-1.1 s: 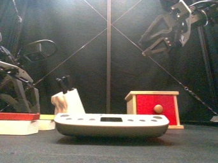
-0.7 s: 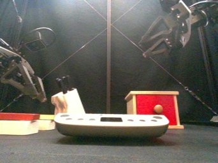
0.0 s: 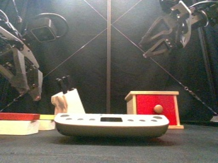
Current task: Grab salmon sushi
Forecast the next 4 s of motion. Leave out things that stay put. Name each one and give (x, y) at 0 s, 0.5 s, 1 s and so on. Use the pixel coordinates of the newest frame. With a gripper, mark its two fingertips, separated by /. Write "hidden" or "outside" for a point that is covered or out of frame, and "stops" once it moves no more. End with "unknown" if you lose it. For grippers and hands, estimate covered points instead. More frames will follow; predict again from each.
red-topped salmon sushi block: (18, 124) (18, 124) (18, 124) (18, 124) (18, 123) (19, 123) (20, 120) (21, 118) (22, 115)
left gripper: (23, 94)/(37, 100) (18, 105)/(36, 111) (17, 93)/(34, 100) (15, 71)/(30, 82) (5, 93)/(22, 98) (0, 115)/(16, 118) (1, 119)/(17, 119) (2, 122)/(18, 120) (3, 125)/(19, 120)
right gripper: (140, 45)/(144, 56) (141, 46)/(146, 57) (143, 46)/(147, 57) (144, 45)/(148, 56) stops

